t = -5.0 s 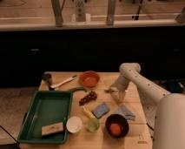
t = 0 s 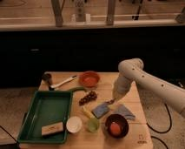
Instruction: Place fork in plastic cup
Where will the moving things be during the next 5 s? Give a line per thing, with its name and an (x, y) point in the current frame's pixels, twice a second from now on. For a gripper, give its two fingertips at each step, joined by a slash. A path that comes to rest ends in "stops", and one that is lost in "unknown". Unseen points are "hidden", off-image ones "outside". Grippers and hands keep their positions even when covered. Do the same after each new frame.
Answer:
metal fork: (114, 100) (111, 100) (109, 101) (106, 101) (104, 102) (101, 103) (99, 103) (96, 104) (94, 104) (92, 105) (89, 106)
robot's right gripper: (117, 102)/(114, 99) (116, 105)/(110, 99) (112, 104)/(109, 101) (108, 103)/(106, 102) (103, 103)/(102, 101) (98, 104)/(96, 102) (95, 105)/(94, 104) (93, 104)/(91, 103) (92, 105)/(90, 104) (91, 105)/(89, 104) (91, 106)/(89, 105)

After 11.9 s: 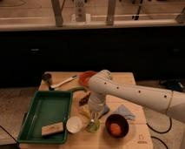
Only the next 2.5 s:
robot's right gripper: (94, 120)/(92, 119) (99, 125)/(89, 121) (104, 127)/(84, 118) stops

